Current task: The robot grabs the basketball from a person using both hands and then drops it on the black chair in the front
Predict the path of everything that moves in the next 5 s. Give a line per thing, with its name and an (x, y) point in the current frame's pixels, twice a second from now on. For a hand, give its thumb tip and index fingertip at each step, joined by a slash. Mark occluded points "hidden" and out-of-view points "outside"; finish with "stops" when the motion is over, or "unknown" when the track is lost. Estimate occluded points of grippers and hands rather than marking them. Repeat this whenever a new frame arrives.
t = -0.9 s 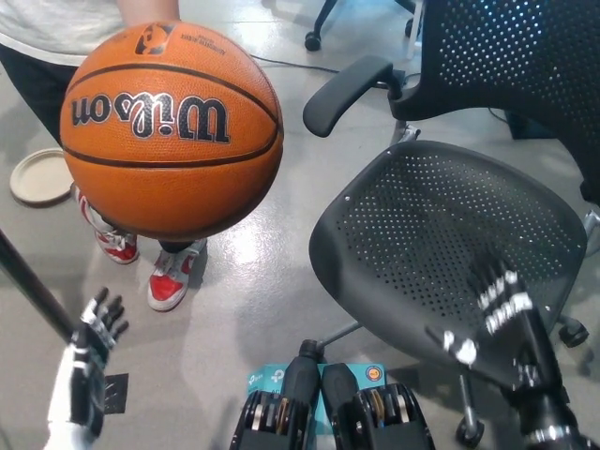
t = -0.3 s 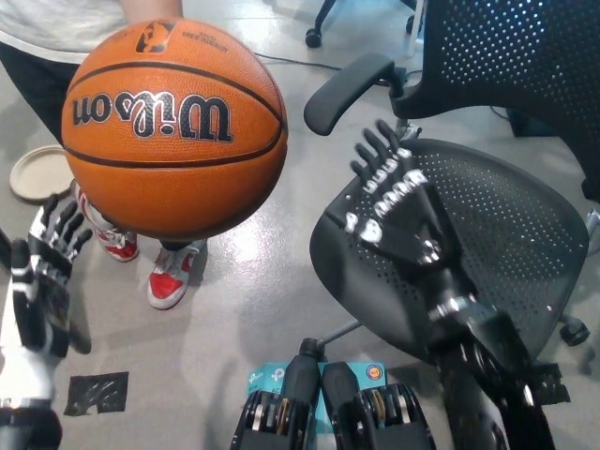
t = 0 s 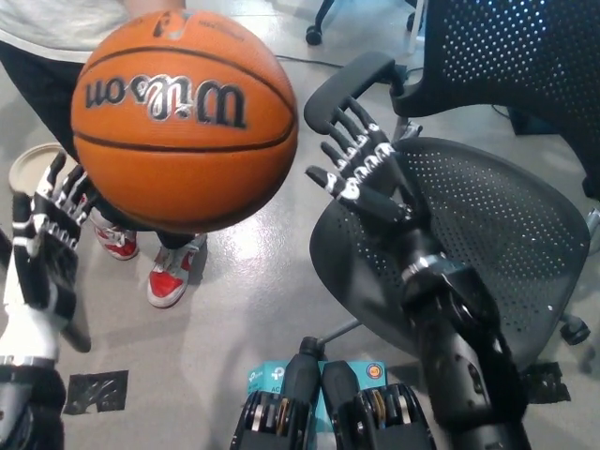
orange basketball: (185, 122) (192, 123) (180, 132) (206, 166) (202, 169) (219, 143) (272, 73) (364, 23) (450, 73) (496, 177) (469, 180)
left robot hand: (21, 194)/(62, 154) (21, 162)/(65, 129) (16, 146)/(61, 114) (37, 145)/(75, 120) (67, 151)/(93, 136) (101, 116)/(121, 111) (152, 36)/(174, 36) outside (383, 33)/(405, 34) (383, 8)/(399, 8) (278, 1)/(302, 1)
right robot hand: (308, 171)/(323, 144) (305, 120)/(310, 87) (298, 65)/(310, 41) (287, 127)/(294, 97) (253, 121)/(289, 74) (262, 86)/(317, 36) (326, 26)/(398, 7) outside (502, 0)/(567, 0) outside outside
human hand: outside outside outside outside outside outside (155, 117)/(178, 157) (107, 93)/(132, 126) (95, 92)/(116, 120) (103, 93)/(119, 119) (111, 86)/(129, 112)

